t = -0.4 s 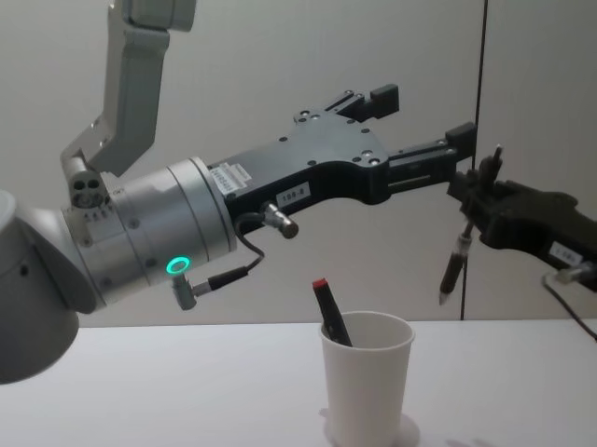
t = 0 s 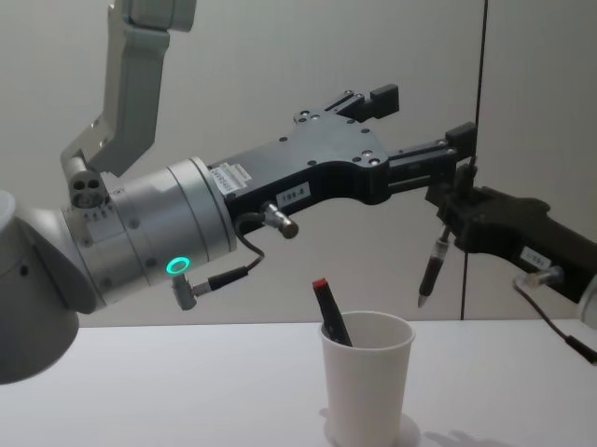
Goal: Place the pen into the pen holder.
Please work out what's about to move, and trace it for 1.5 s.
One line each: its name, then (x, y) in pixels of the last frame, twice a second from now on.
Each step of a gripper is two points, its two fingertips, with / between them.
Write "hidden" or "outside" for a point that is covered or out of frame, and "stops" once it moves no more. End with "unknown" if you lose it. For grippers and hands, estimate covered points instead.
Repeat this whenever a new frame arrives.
black ballpoint pen: (446, 233) (418, 244) (357, 377) (357, 377)
right gripper: (436, 194)/(451, 187) (406, 203)/(422, 197) (374, 212)/(411, 203) (361, 212)/(423, 199)

